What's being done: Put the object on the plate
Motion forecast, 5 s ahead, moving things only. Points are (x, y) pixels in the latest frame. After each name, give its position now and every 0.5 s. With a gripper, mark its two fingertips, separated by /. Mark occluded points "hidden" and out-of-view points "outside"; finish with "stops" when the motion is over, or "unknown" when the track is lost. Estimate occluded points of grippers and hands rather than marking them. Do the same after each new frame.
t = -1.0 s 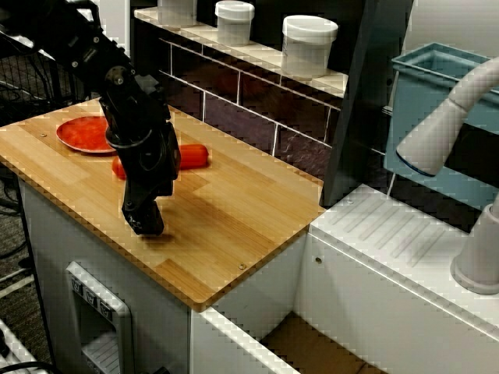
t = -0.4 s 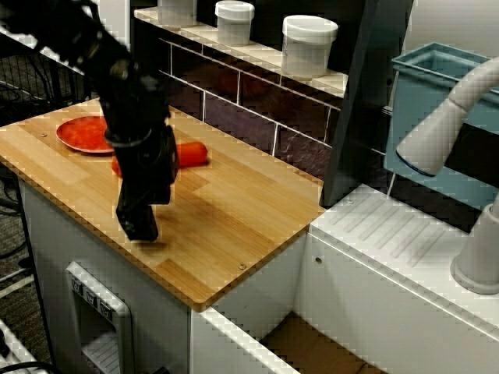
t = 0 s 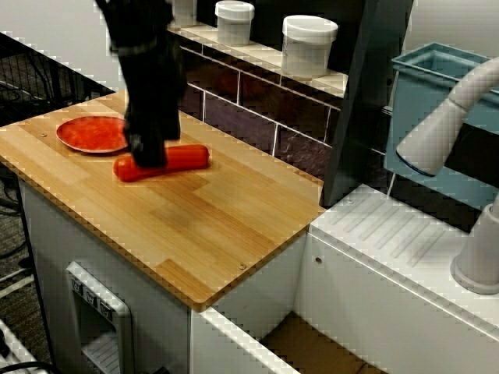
red toy sausage: (161, 163) (160, 161) (159, 158) (161, 161) (162, 162) (149, 135) (136, 108) (120, 83) (94, 68) (107, 110) (101, 114)
black robot gripper: (154, 165)/(136, 154) (153, 145)/(133, 132) (152, 125)/(129, 109) (154, 157)/(132, 137) (158, 178)/(138, 157) (142, 152)/(123, 132) (127, 126)/(107, 106) (109, 102)/(91, 83) (85, 87)/(69, 69) (96, 130)/(78, 111) (90, 134)/(73, 115)

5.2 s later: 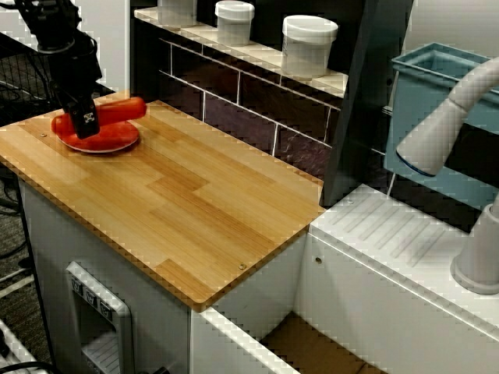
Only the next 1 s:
red toy sausage: (99, 116) (92, 124) (89, 127)

